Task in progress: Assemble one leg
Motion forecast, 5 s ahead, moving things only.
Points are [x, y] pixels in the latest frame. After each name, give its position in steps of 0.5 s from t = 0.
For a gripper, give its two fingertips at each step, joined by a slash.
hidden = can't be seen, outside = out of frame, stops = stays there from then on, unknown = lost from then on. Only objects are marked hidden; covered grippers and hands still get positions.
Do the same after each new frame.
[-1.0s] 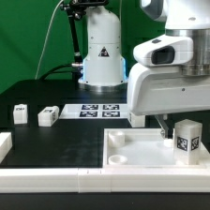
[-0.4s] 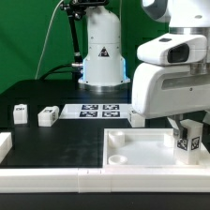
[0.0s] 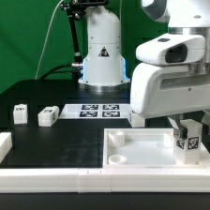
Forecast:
white table leg with tags: [188, 142] [186, 142] [187, 142] [188, 142] [188, 142] [188, 142] [183, 141] [184, 141] [175, 142] [172, 142] [172, 142]
white square tabletop: [153, 150] [153, 150] [153, 150] [153, 150] [153, 150] [153, 150] [149, 148] [150, 148] [142, 148] [139, 147] [139, 147]
gripper: [183, 137]/[199, 135] [176, 136]/[195, 137] [176, 135]/[191, 138] [168, 134]/[206, 139] [170, 137]/outside [169, 139]/[205, 134] [179, 137]/[196, 136] [175, 136]/[193, 138] [161, 136]/[177, 140] [154, 134]/[182, 142] [152, 134]/[185, 144]

